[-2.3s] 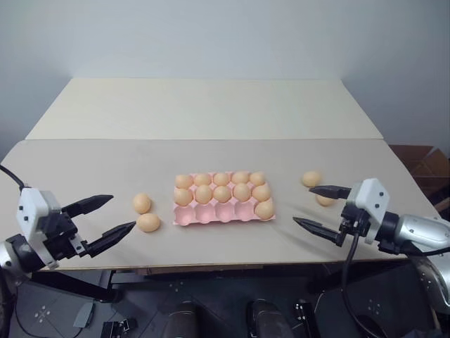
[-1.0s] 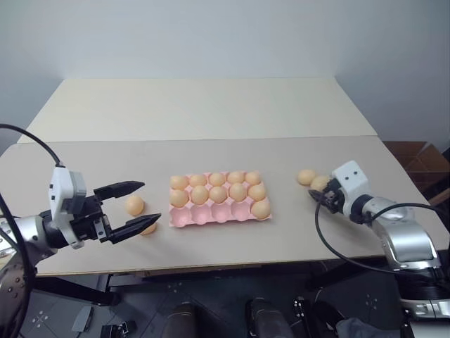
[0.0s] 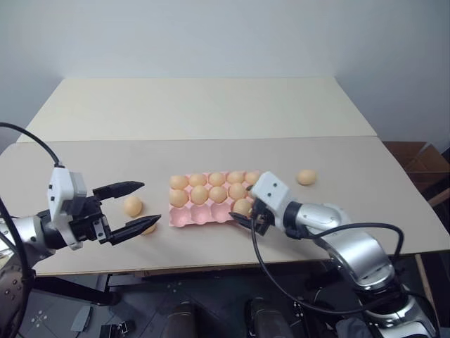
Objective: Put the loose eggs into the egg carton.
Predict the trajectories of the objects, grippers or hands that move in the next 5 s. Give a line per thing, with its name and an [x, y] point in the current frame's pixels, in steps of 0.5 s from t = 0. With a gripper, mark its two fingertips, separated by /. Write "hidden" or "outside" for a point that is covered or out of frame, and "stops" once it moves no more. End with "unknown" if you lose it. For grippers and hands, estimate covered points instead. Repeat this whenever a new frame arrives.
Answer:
light brown egg: [307, 177] [308, 177] [305, 177] [307, 177] [268, 168] [234, 199] [220, 212] stops
left gripper: [145, 184]/[162, 215] [122, 192]/[139, 221] [105, 196]/[122, 223] [114, 190]/[131, 220] [115, 192]/[131, 223] [117, 189]/[134, 221] [111, 192]/[128, 222] [105, 207]/[122, 233] [125, 215]/[143, 237] [141, 222]/[147, 230] [133, 218]/[140, 227]
right gripper: [246, 188]/[229, 213] [291, 181]/[272, 207] [323, 175]/[304, 199] [311, 172]/[292, 182] [268, 159]/[254, 173] [236, 180]/[221, 203] [254, 178]/[239, 205] [285, 179]/[272, 207] [287, 186]/[279, 218] stops

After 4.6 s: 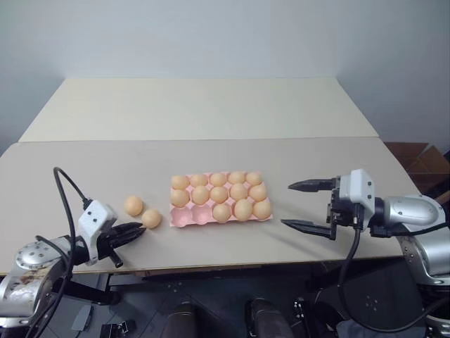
light brown egg: [151, 218] [150, 227] [153, 224] [154, 223] [168, 215] [182, 207] [199, 205] [201, 212] stops
light brown egg: [134, 206] [135, 205] [135, 205] [136, 204] [140, 203] [143, 201] [147, 200] [147, 201] [146, 200] [146, 201] [157, 206]
left gripper: [143, 224]/[146, 228] [131, 216]/[139, 227] [137, 213]/[151, 229] [143, 210]/[162, 229] [164, 203]/[180, 221] [185, 196]/[198, 214] [202, 190]/[213, 213] [144, 182]/[162, 207] [97, 203]/[119, 226] [121, 191]/[143, 207] [147, 189]/[165, 208]

